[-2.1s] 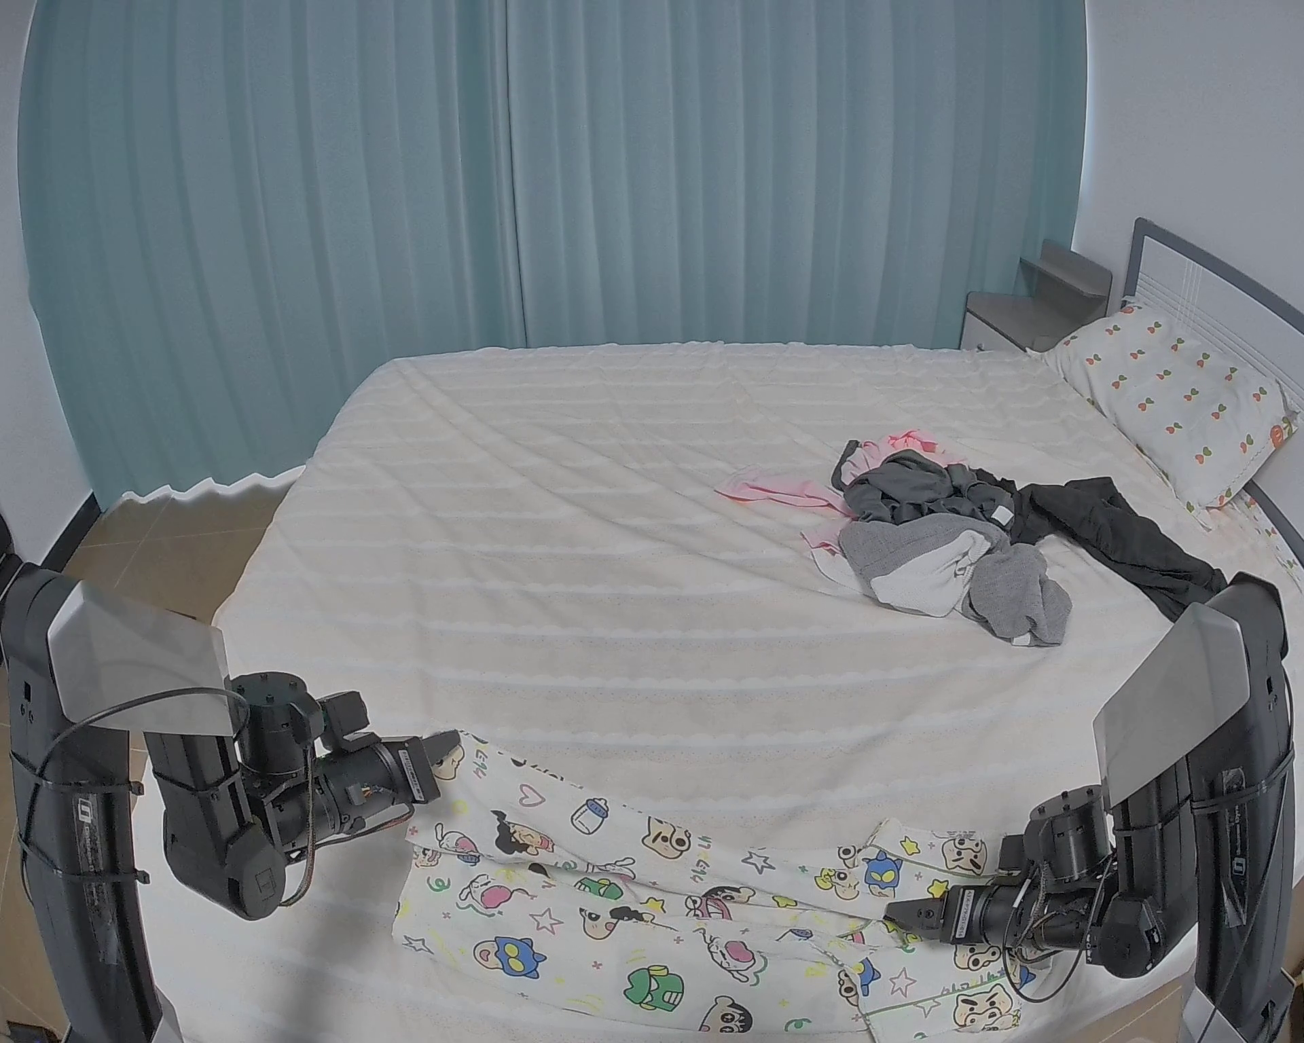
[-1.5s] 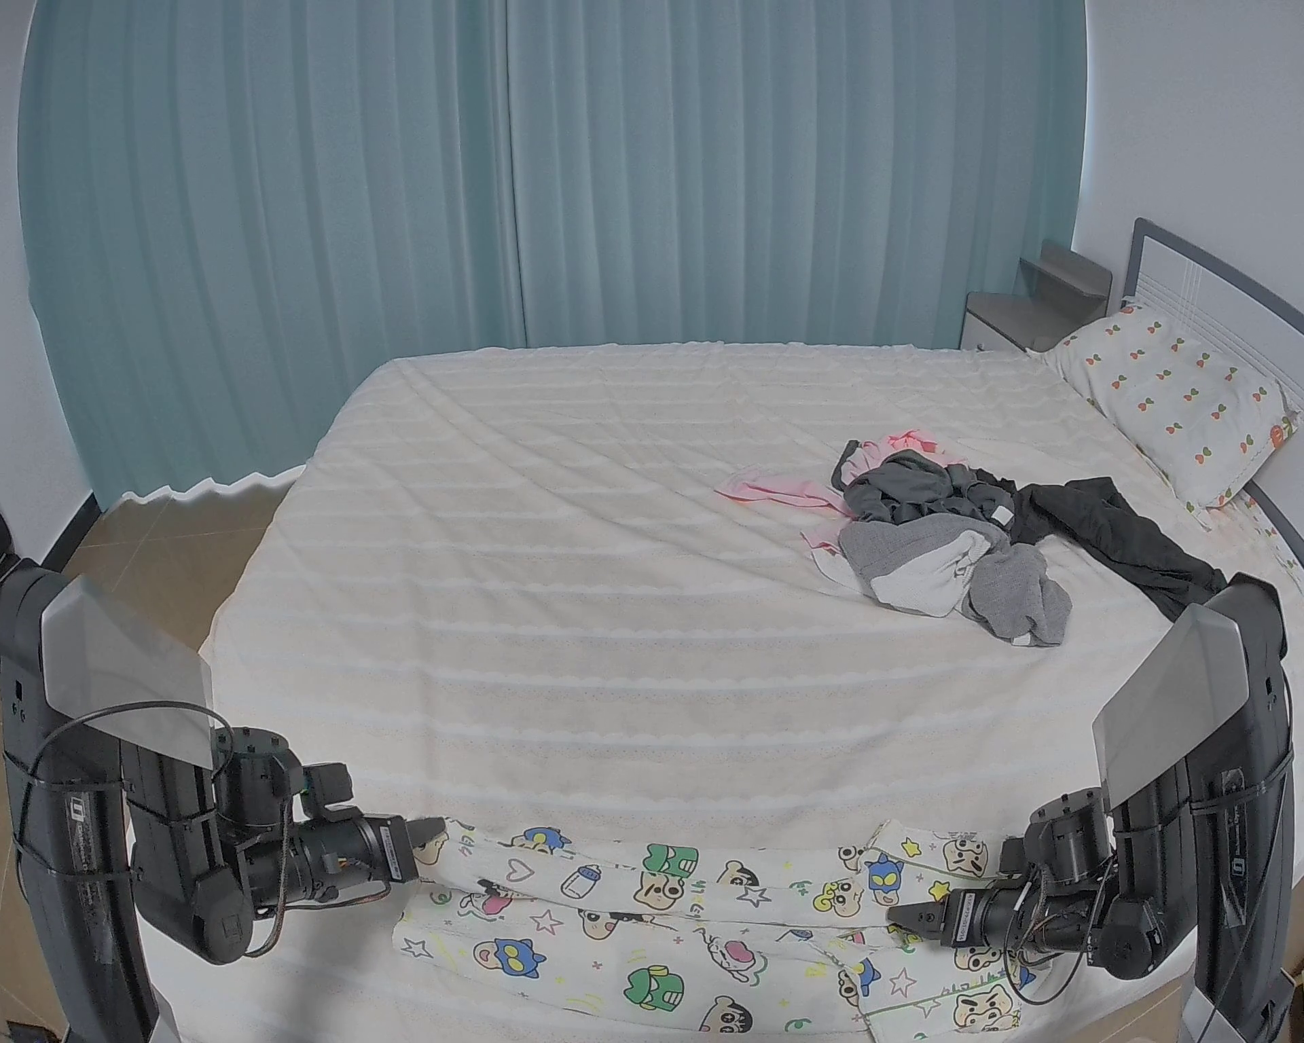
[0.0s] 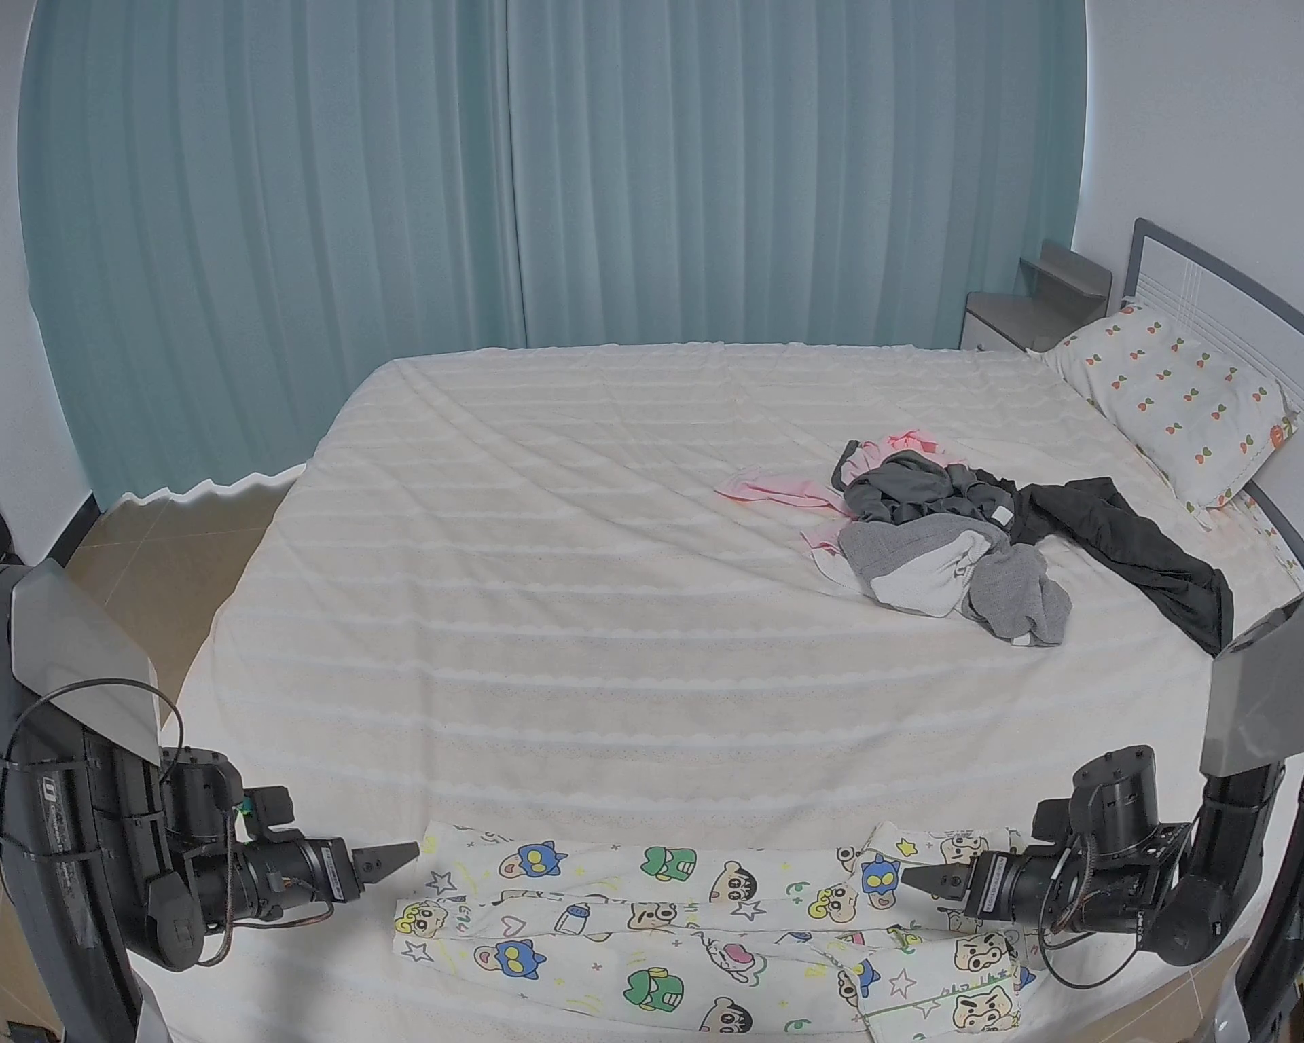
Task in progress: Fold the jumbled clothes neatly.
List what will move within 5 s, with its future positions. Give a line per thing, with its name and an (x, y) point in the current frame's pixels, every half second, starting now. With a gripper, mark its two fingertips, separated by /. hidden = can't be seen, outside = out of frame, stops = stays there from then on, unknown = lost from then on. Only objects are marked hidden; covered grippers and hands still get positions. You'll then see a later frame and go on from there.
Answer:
white cartoon-print garment: (721, 937) (721, 937) (721, 937) (721, 937) (705, 931) (650, 913) (551, 879) (479, 848) (494, 852) (551, 860) (593, 859)
robot's left gripper: (339, 845)/(408, 842) (371, 868)/(448, 875) (407, 872)/(488, 890) (450, 889)/(461, 891) (407, 861)/(412, 861) (330, 804)/(335, 804) (240, 741)/(243, 740) (176, 692)/(179, 691) (305, 706)/(310, 706) (543, 732)/(550, 732) (633, 792)/(668, 794)
robot's right gripper: (913, 875)/(984, 890) (923, 852)/(981, 888) (923, 855)/(981, 890) (922, 857)/(981, 892) (928, 849)/(981, 888) (944, 835)/(994, 879) (945, 836)/(996, 880) (944, 839)/(995, 883) (941, 844)/(993, 887) stops

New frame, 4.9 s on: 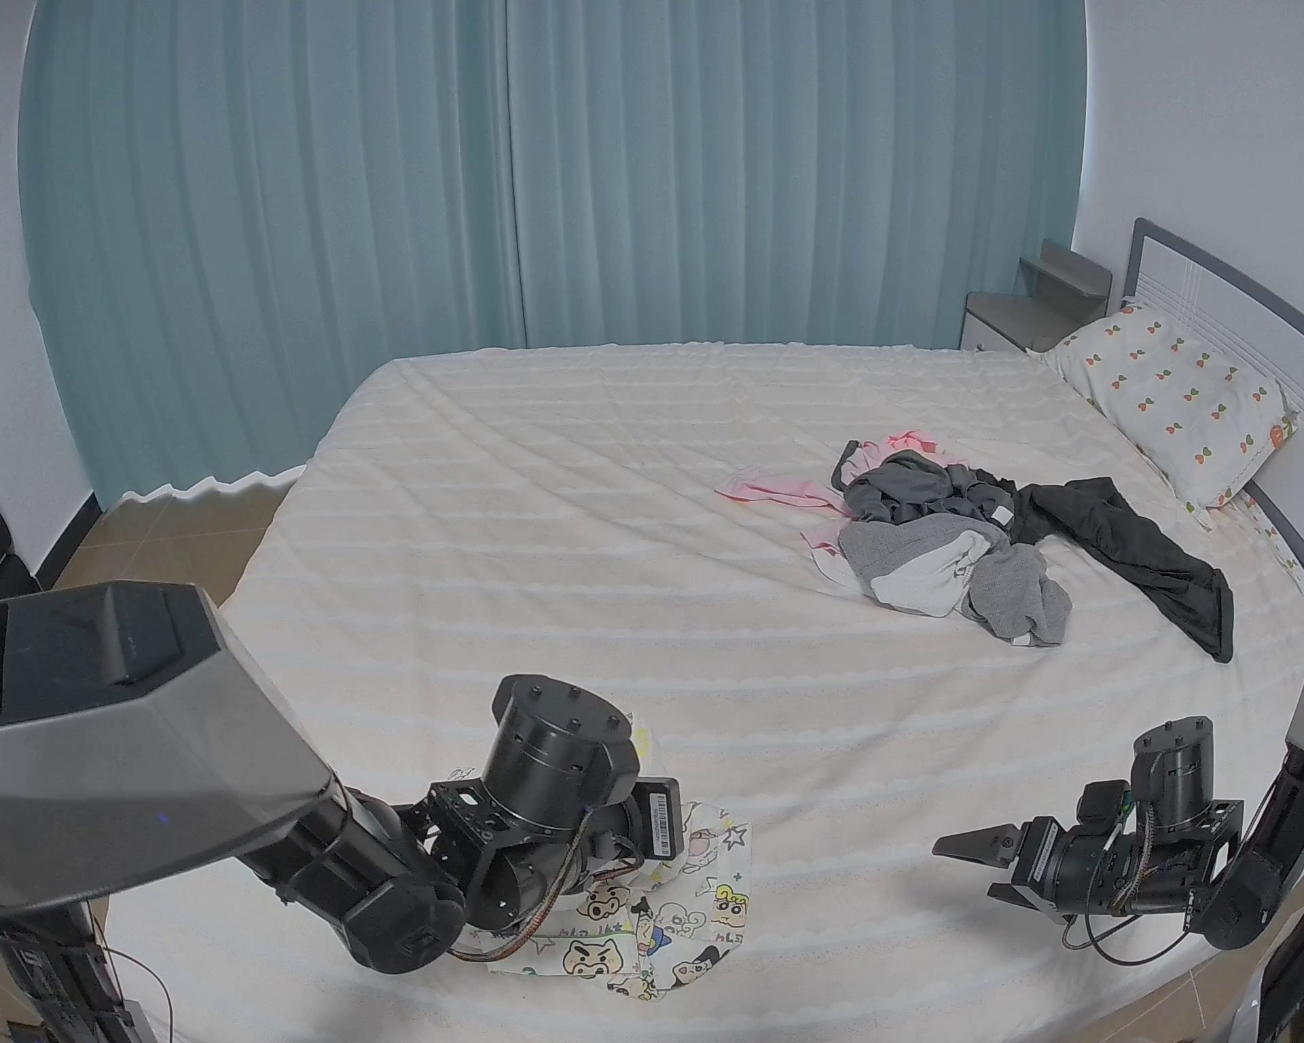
white cartoon-print garment: (593, 860) (594, 854) (594, 849) (595, 843) (643, 845) (675, 847) (682, 852) (688, 856) (696, 856) (704, 853) (708, 852)
robot's left gripper: (643, 786)/(654, 787) (564, 791)/(679, 792) (472, 841)/(567, 797) (430, 837)/(500, 791) (388, 831)/(442, 773) (398, 848)/(453, 793) stops
robot's right gripper: (938, 846)/(991, 889) (934, 851)/(988, 892) (924, 859)/(978, 901) (895, 809)/(951, 852) (774, 784)/(852, 810) (778, 851)/(859, 867) (763, 858)/(845, 870) (764, 870)/(819, 876) (820, 882)/(824, 882) (855, 908)/(860, 908) (865, 916)/(873, 914)

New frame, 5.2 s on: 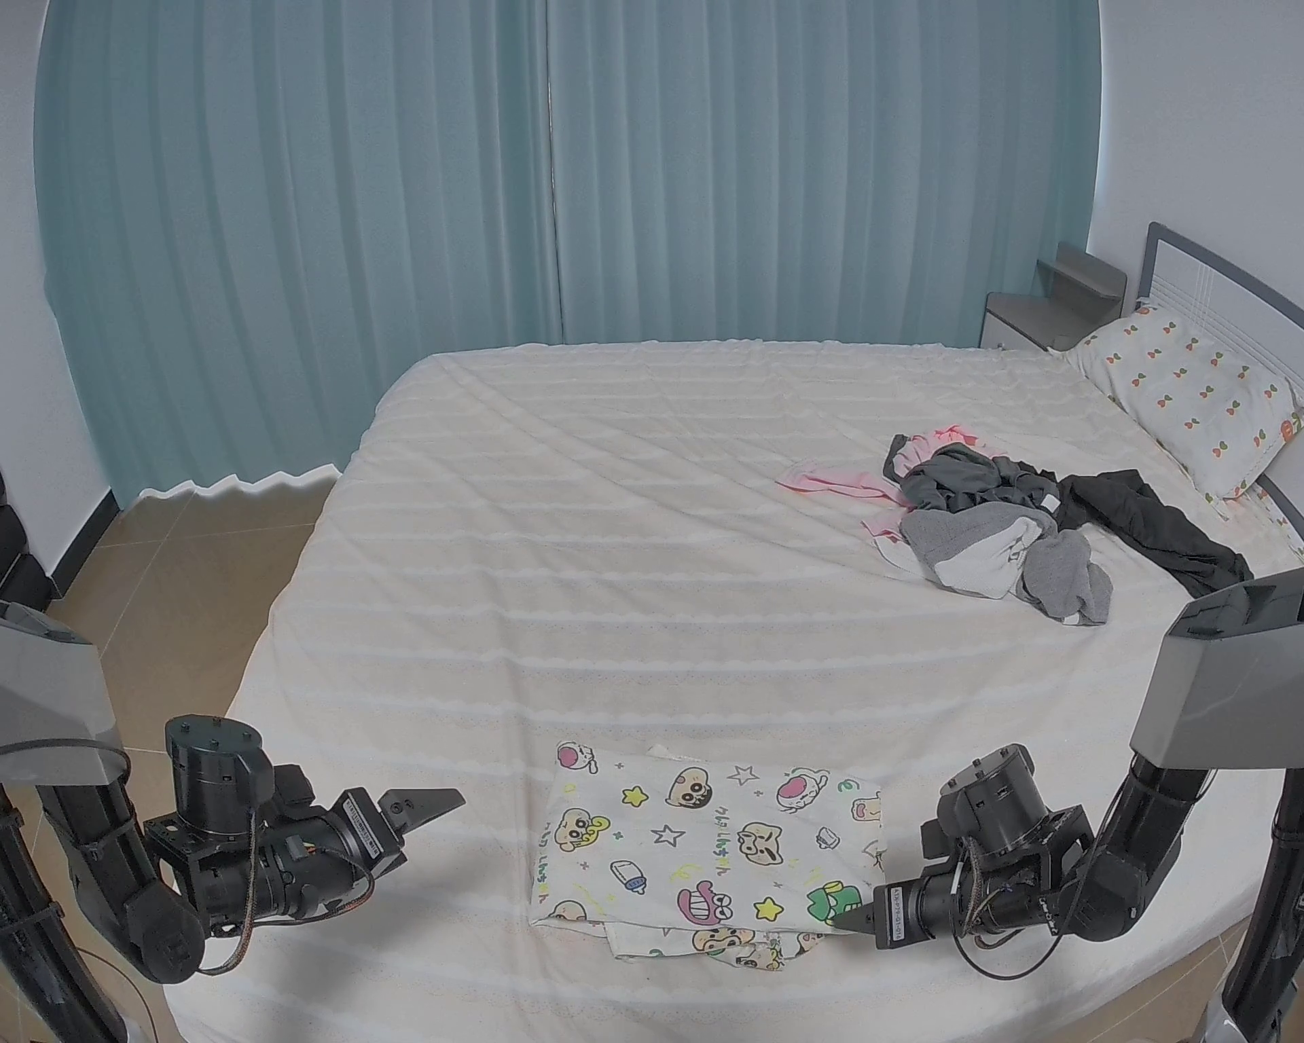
robot's left gripper: (402, 856)/(458, 801) (404, 859)/(460, 804) (409, 864)/(466, 811) (409, 865)/(467, 811) (412, 867)/(471, 815) (477, 842)/(558, 818) (515, 838)/(601, 831) (530, 834)/(618, 829) (539, 835)/(629, 833) (574, 844)/(606, 844) (591, 838)/(597, 837)
robot's right gripper: (833, 917)/(894, 905) (823, 791)/(905, 799) (803, 799)/(879, 810) (848, 784)/(851, 785) (831, 765)/(895, 782) (809, 808)/(889, 821) (775, 839)/(859, 845) (762, 832)/(844, 838) (761, 837)/(843, 844) (757, 844)/(804, 846) (777, 835)/(784, 836)

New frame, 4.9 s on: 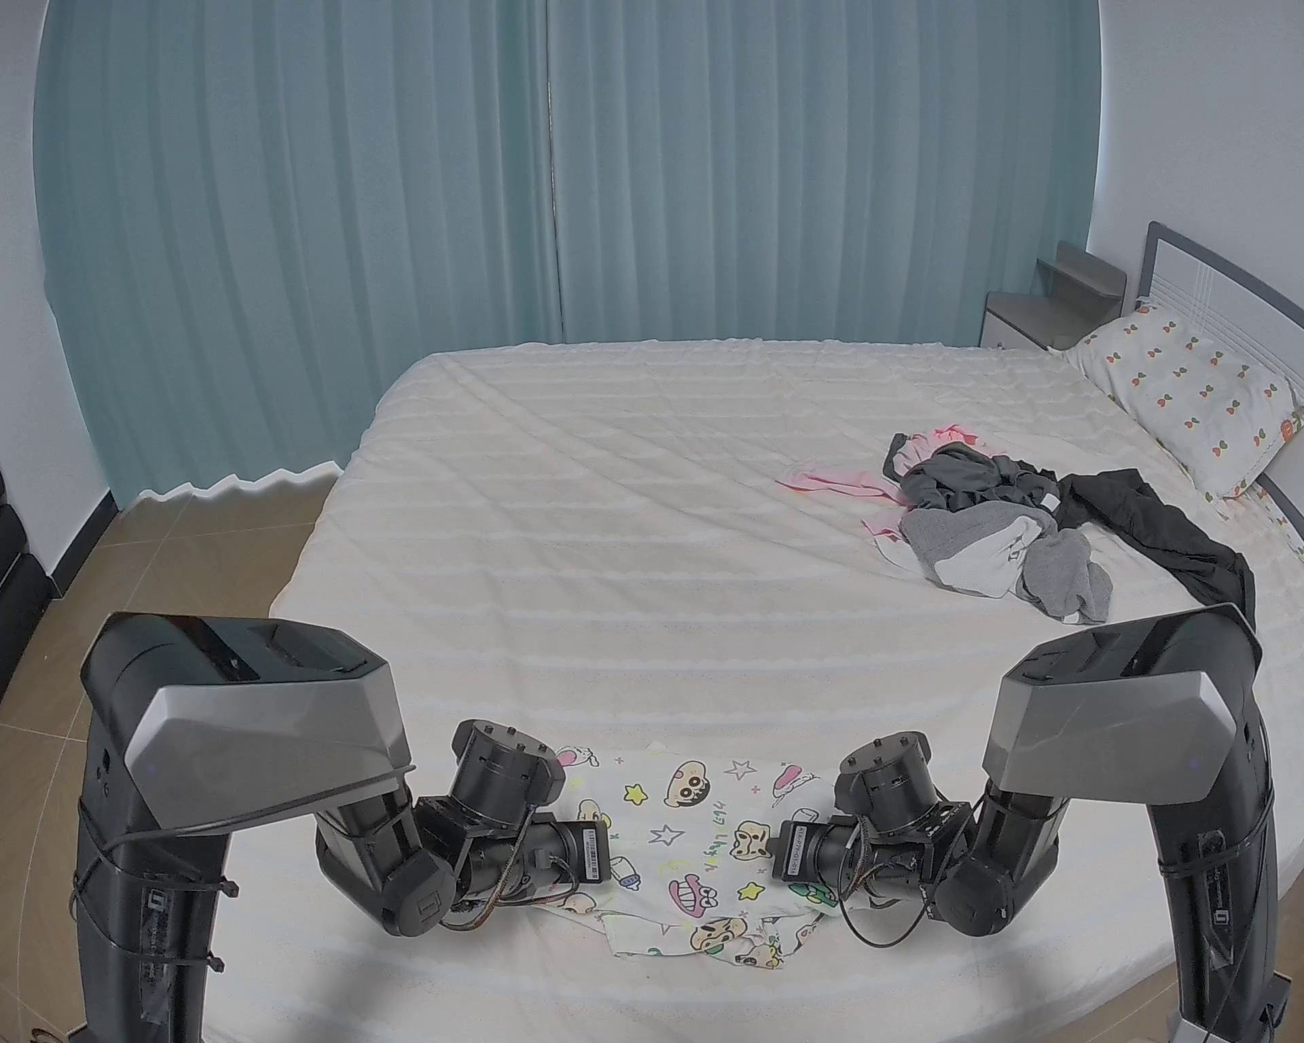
white cartoon-print garment: (701, 847) (708, 847) (713, 830) (717, 809) (727, 793) (741, 785) (758, 778) (762, 782) (748, 801) (741, 816) (742, 821)
robot's left gripper: (588, 839)/(594, 838) (598, 845)/(604, 845) (604, 833)/(610, 833) (610, 785)/(616, 783) (622, 782)/(628, 781) (641, 765)/(646, 764) (655, 767)/(661, 766) (659, 774)/(664, 773) (631, 793)/(636, 792) (613, 813)/(622, 811) (542, 841)/(635, 833)
robot's right gripper: (776, 840)/(783, 841) (789, 825)/(796, 826) (785, 818)/(793, 819) (789, 792)/(796, 794) (798, 768)/(805, 770) (813, 754)/(820, 756) (824, 747)/(831, 749) (831, 751)/(838, 754) (820, 766)/(827, 768) (819, 785)/(835, 789) (828, 816)/(909, 821)

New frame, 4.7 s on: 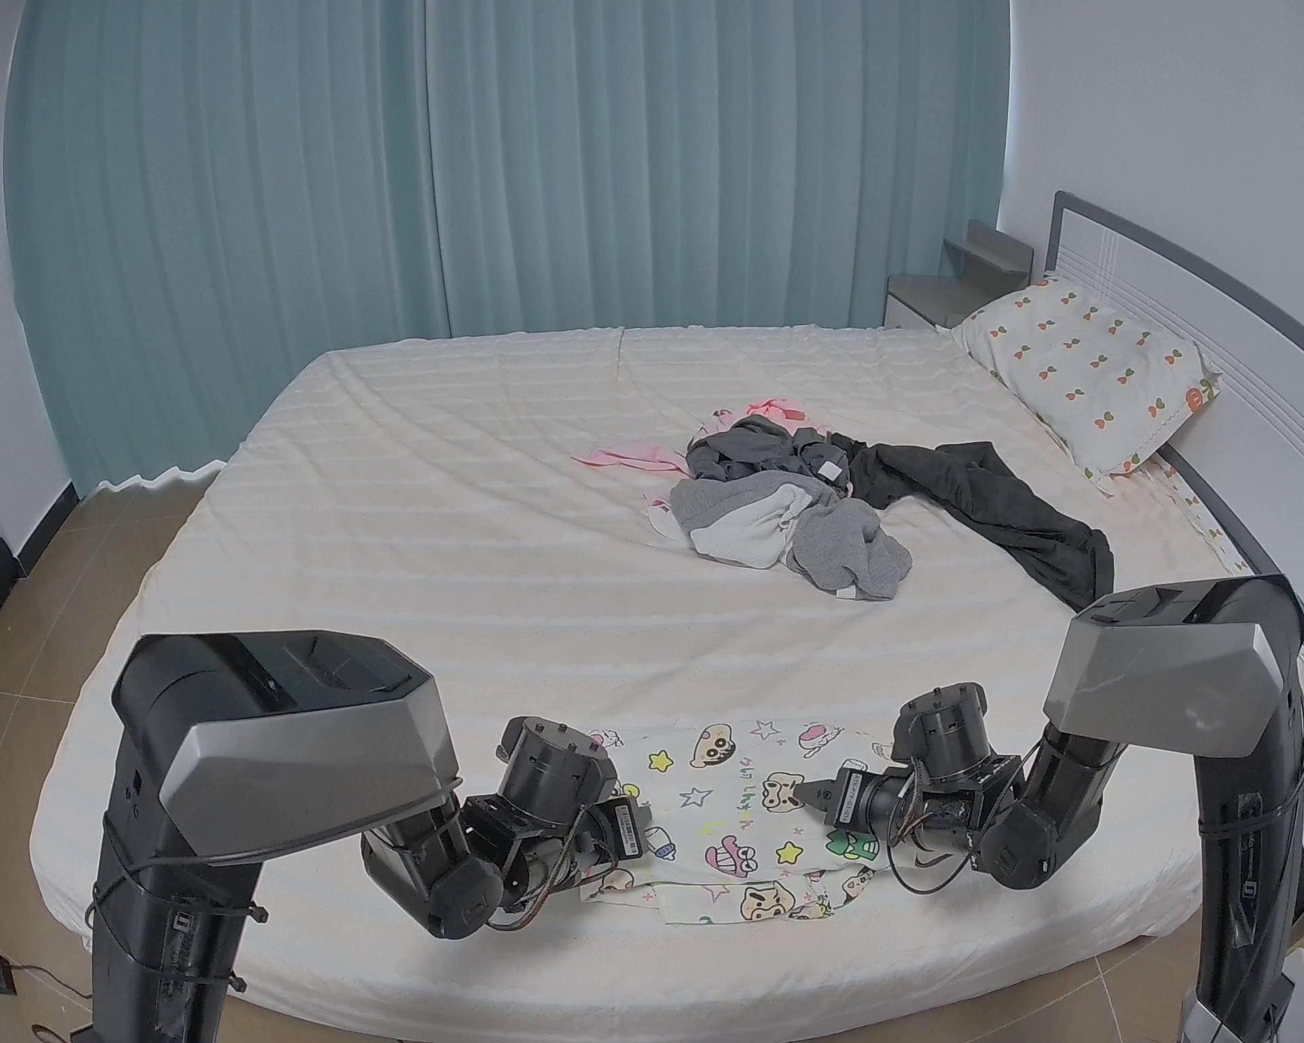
robot's left gripper: (581, 823)/(647, 812) (521, 849)/(614, 842) (464, 762)/(561, 742) (291, 647)/(395, 610) (136, 756)/(228, 743) (61, 842)/(140, 841) outside/(71, 872) (2, 889)/(73, 891) (19, 847)/(97, 871) (65, 860)/(150, 917) (101, 875)/(189, 954)
robot's right gripper: (801, 788)/(869, 803) (845, 835)/(928, 831) (906, 744)/(990, 751) (1032, 664)/(1111, 681) (1170, 708)/(1240, 715) (1242, 808)/outside (1245, 854)/outside (1225, 871)/(1303, 823) (1220, 875)/(1295, 829) (1207, 889)/(1284, 833) (1216, 878)/(1288, 829)

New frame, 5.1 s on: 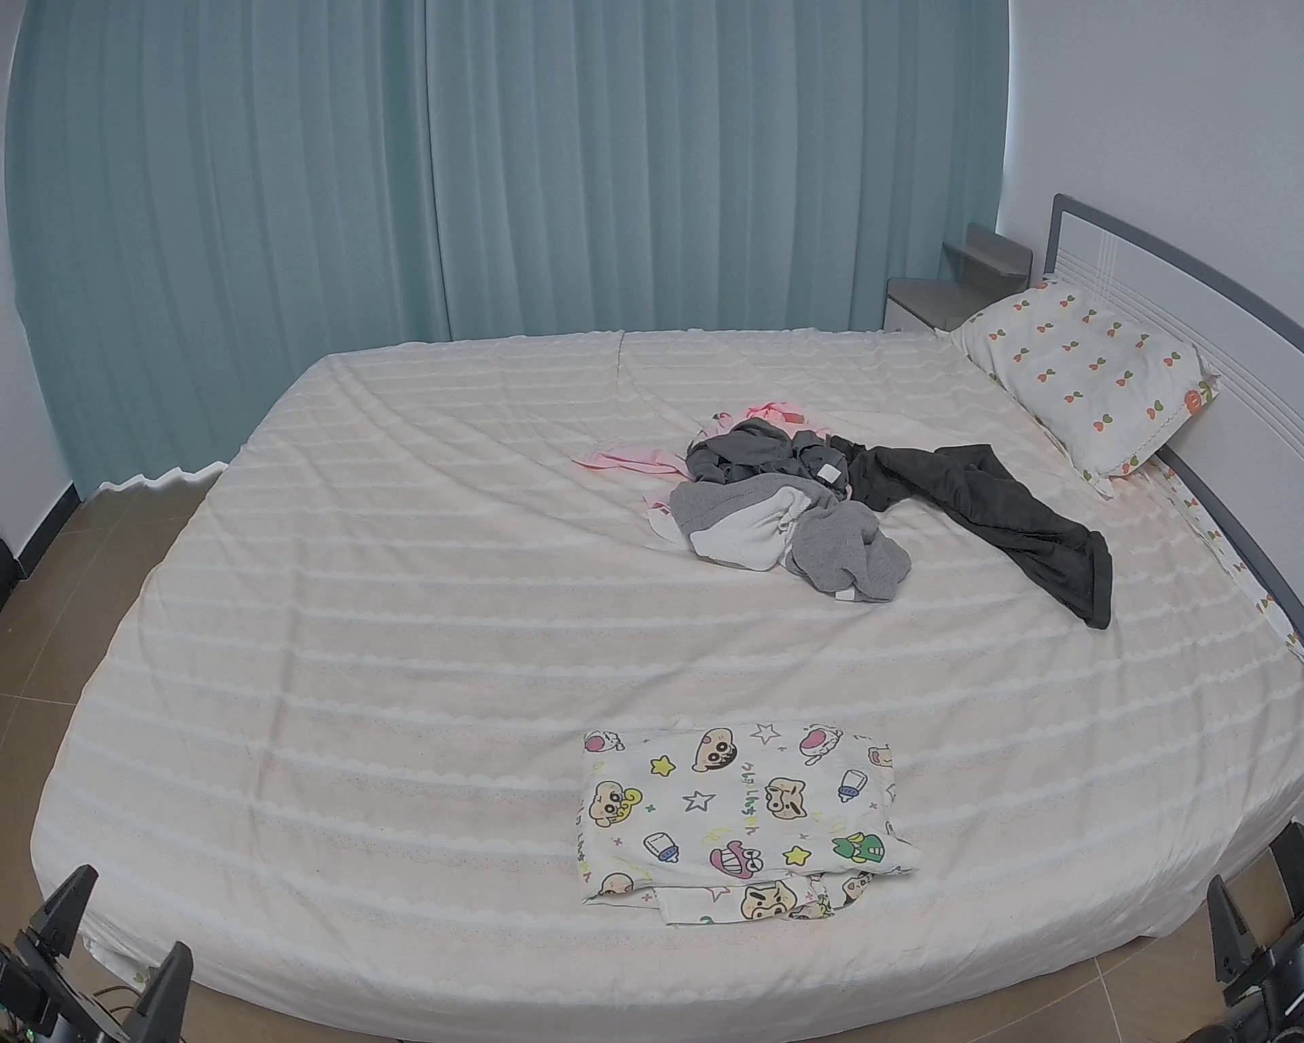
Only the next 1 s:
robot's left gripper: (88, 868)/(175, 935) (11, 851)/(94, 871) (50, 862)/(141, 907)

